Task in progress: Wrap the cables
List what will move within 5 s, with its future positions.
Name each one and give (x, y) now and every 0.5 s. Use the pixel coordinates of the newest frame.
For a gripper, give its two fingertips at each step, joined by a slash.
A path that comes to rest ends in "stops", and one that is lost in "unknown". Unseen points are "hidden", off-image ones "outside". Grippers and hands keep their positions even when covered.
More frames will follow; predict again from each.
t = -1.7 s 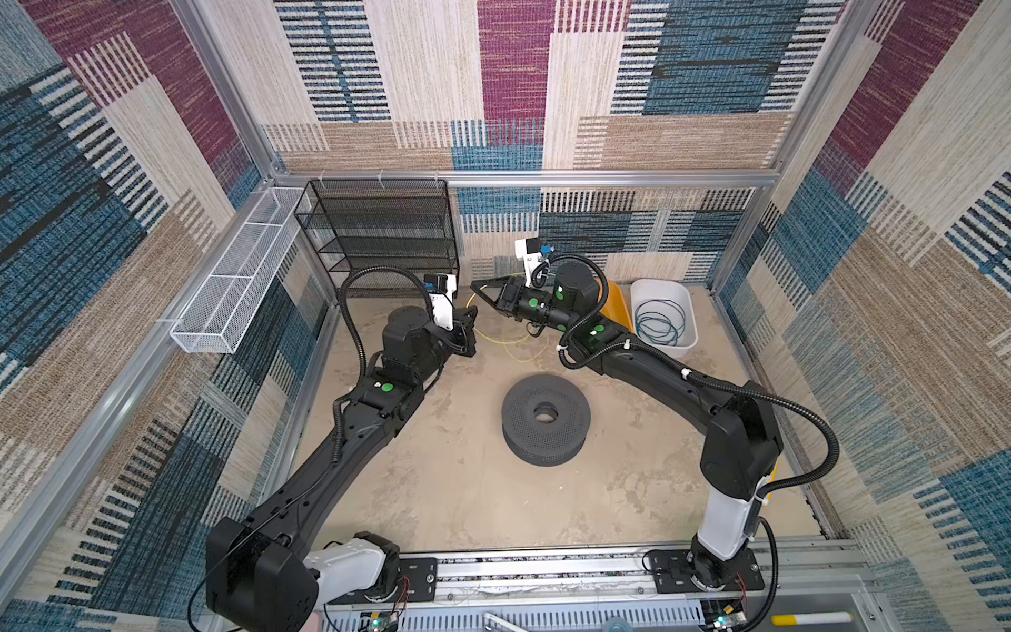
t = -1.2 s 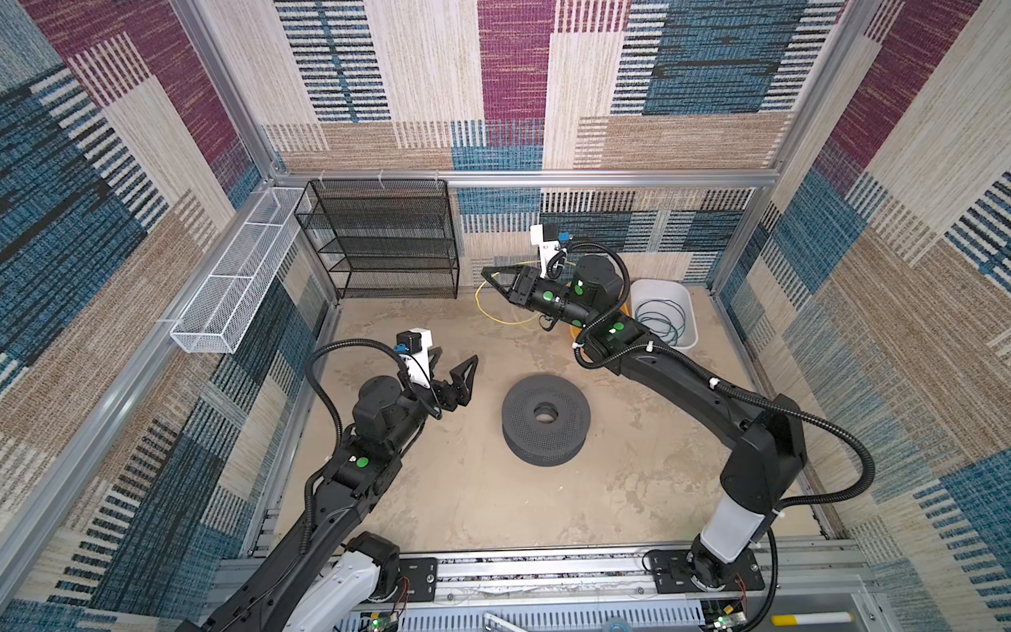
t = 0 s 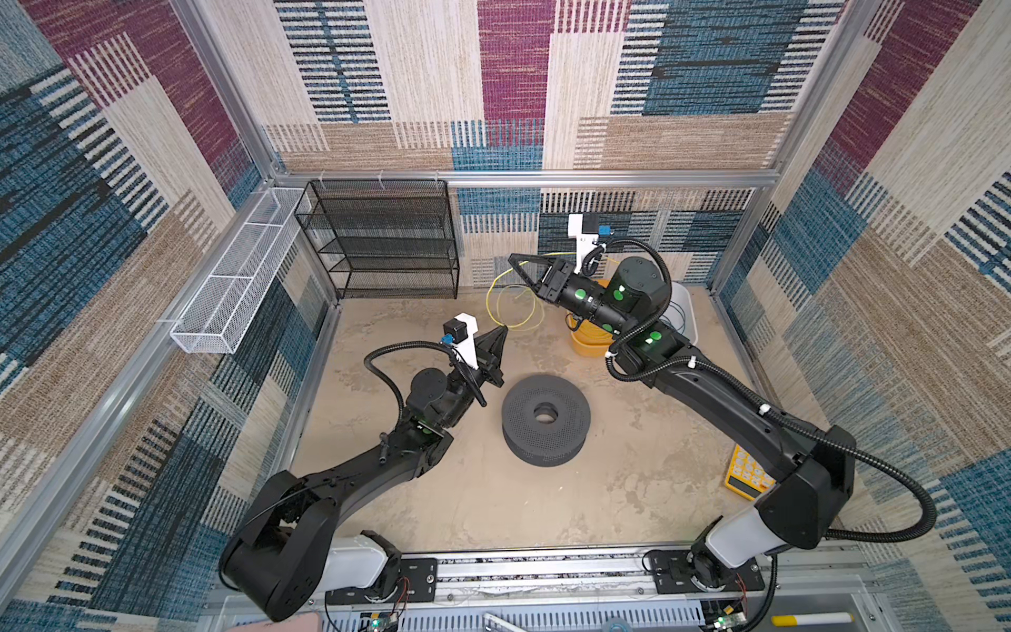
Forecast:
yellow cable: (499, 297) (540, 302) (545, 298) (546, 291) (553, 284) (578, 302) (573, 303) (564, 305) (558, 308) (562, 315) (567, 324)
robot's left gripper: (504, 327)/(506, 327) (495, 345)/(496, 346) (509, 334)/(544, 356) (547, 322)/(552, 326) (541, 333)/(542, 334) (525, 348)/(526, 349) (530, 340)/(531, 341) (549, 336)/(550, 336) (550, 336)/(551, 337) (451, 337)/(492, 343) (475, 367)/(501, 367)
robot's right gripper: (512, 257)/(512, 257) (560, 258)/(561, 258) (558, 267)/(558, 268) (560, 264)/(560, 265) (573, 256)/(574, 256) (593, 283)/(593, 283) (586, 299)/(592, 305) (555, 312)/(563, 319) (546, 316)/(547, 317) (560, 310)/(560, 310) (570, 311)/(571, 311)

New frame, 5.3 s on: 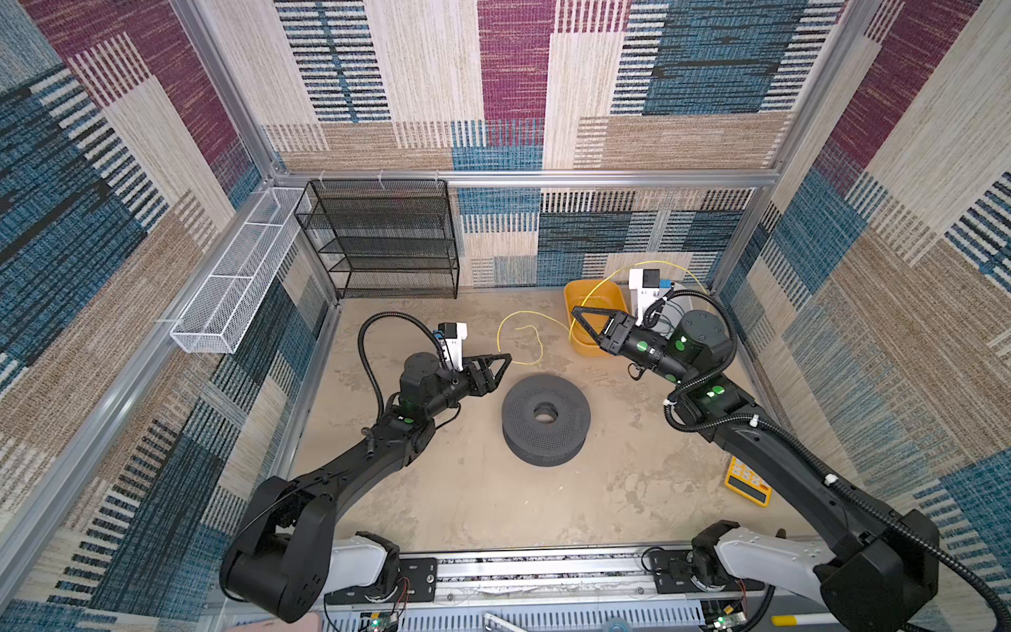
yellow cable: (570, 325) (575, 320) (586, 313) (590, 312) (594, 325) (610, 332) (623, 318) (626, 321) (622, 337) (619, 308) (608, 312)
robot's left gripper: (493, 358)/(510, 357) (513, 351)/(514, 351) (508, 370)/(509, 370) (519, 408)/(520, 409) (527, 417)/(528, 417) (548, 390)/(549, 390) (558, 363)/(559, 363) (557, 362)/(558, 362) (551, 363)/(552, 363) (534, 349)/(535, 349) (540, 347)/(541, 347)
robot's right gripper: (573, 310)/(574, 310) (575, 308)/(575, 308) (619, 262)/(620, 263) (643, 248)/(644, 249) (638, 256)/(638, 257) (647, 280)/(655, 293) (665, 279)/(680, 290) (668, 292)/(686, 306) (649, 332)/(665, 347) (653, 340)/(675, 353) (621, 357)/(634, 364)

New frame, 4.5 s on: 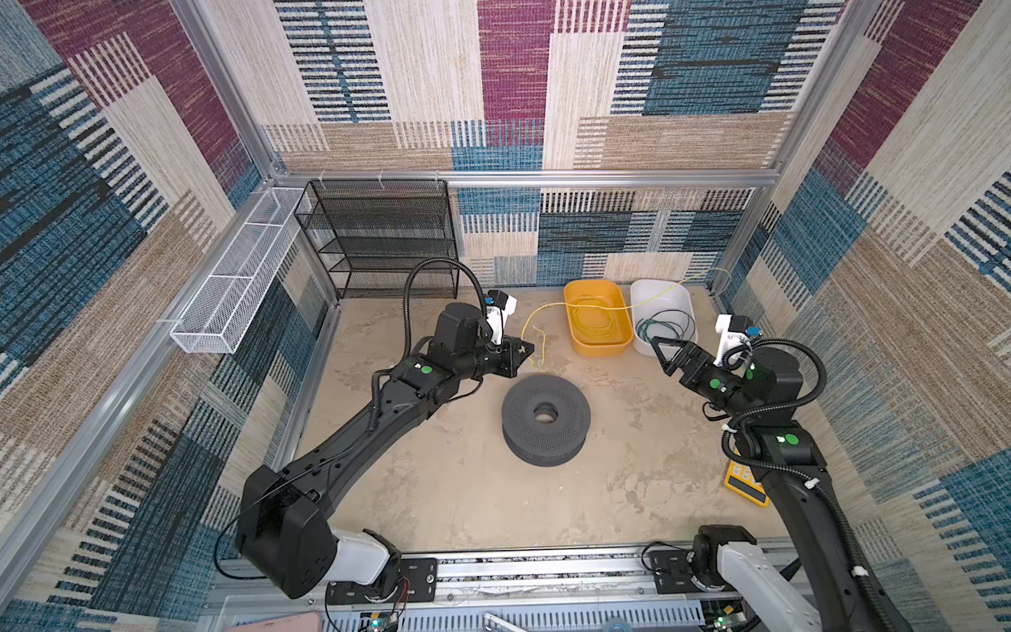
yellow cable: (619, 308) (608, 312) (597, 316) (588, 319) (583, 308) (574, 303) (575, 307) (577, 309) (580, 311) (574, 297) (569, 309)
robot's left gripper: (534, 349)/(535, 349) (540, 347)/(541, 347) (537, 363)/(538, 363) (537, 367)/(538, 367) (538, 369)/(538, 370) (491, 411)/(522, 429) (513, 381)/(542, 404) (534, 353)/(553, 367) (540, 361)/(543, 362) (525, 363)/(526, 363) (536, 389)/(537, 390)
robot's right gripper: (653, 340)/(675, 353) (621, 357)/(634, 364) (548, 327)/(557, 333) (536, 324)/(545, 333) (529, 327)/(530, 327) (543, 320)/(544, 320) (551, 320)/(552, 320) (556, 322)/(556, 323) (557, 327)/(557, 328) (556, 310)/(556, 311) (547, 299)/(553, 303)

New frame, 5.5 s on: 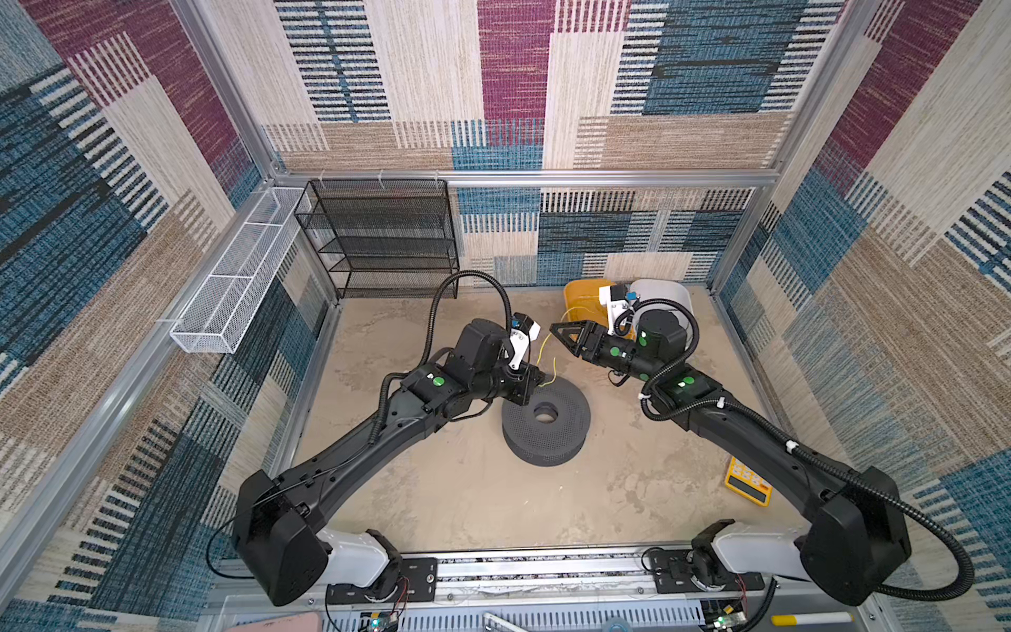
yellow cable: (572, 311) (575, 311) (581, 305) (585, 306) (588, 307) (588, 308) (574, 289) (568, 283) (574, 298) (583, 312) (589, 306)
robot's left gripper: (543, 377)/(544, 378) (556, 370)/(557, 370) (524, 395)/(543, 407) (540, 369)/(559, 385) (563, 353)/(579, 366) (567, 360)/(568, 360) (562, 367)/(563, 368) (561, 387)/(562, 388) (552, 394)/(553, 395) (561, 386)/(562, 386) (548, 394)/(555, 399)
robot's right gripper: (552, 327)/(562, 332) (546, 340)/(549, 342) (554, 338)/(555, 339) (562, 327)/(563, 328) (568, 324)/(568, 325) (572, 323)/(572, 324) (558, 302)/(559, 302) (545, 315)/(546, 315) (548, 329)/(557, 332) (550, 352)/(556, 354) (549, 352)/(550, 353)

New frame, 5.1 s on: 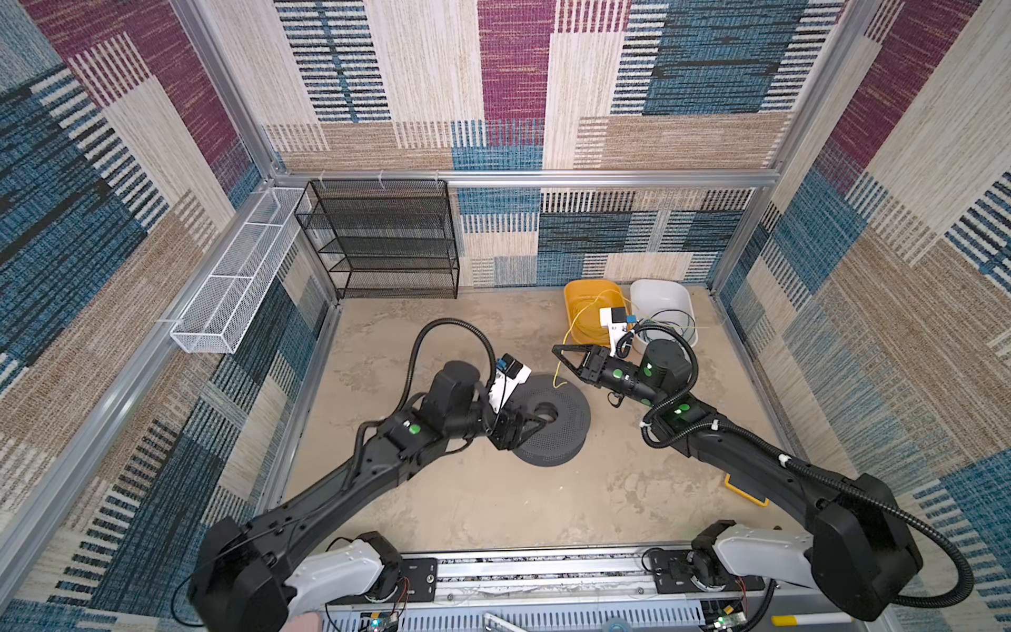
yellow cable: (591, 305) (599, 302) (602, 302) (602, 302) (587, 297) (580, 300) (587, 298) (595, 294) (610, 308) (623, 322) (623, 322)
robot's left gripper: (528, 407)/(545, 423) (547, 376)/(566, 395) (567, 366)/(569, 369) (567, 369)/(568, 370) (553, 383)/(554, 383) (546, 397)/(547, 398) (544, 410)/(547, 413) (523, 428)/(533, 436) (482, 422)/(507, 426) (502, 419)/(518, 414) (510, 414)/(521, 410)
robot's right gripper: (553, 349)/(553, 349) (561, 335)/(561, 336) (566, 336)/(566, 337) (565, 333)/(565, 334) (548, 337)/(548, 337) (544, 346)/(544, 347) (548, 345)/(548, 345) (555, 334)/(556, 335) (571, 355)/(572, 355) (577, 378)/(578, 378) (579, 376)/(580, 376)

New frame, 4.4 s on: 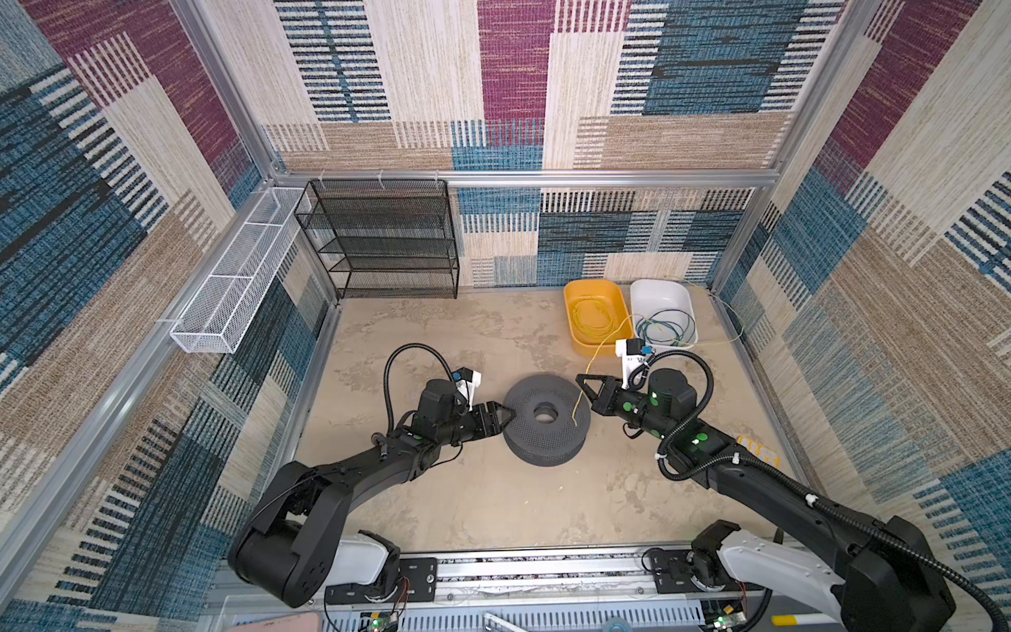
dark gray spool: (545, 419) (548, 418) (550, 417) (551, 412) (507, 381) (503, 383) (505, 384) (507, 386) stops
robot's left gripper: (497, 419)/(515, 414) (507, 414)/(520, 409) (517, 414)/(523, 412) (524, 404)/(525, 404) (501, 375)/(503, 375) (505, 385)/(507, 385) (516, 382)/(518, 383) (517, 384)/(523, 384) (522, 379)/(526, 379) (521, 382)/(531, 383) (520, 377)/(536, 378)
robot's right gripper: (577, 378)/(578, 378) (579, 376)/(580, 376) (579, 374)/(580, 374) (582, 371)/(583, 372) (590, 360)/(591, 360) stops

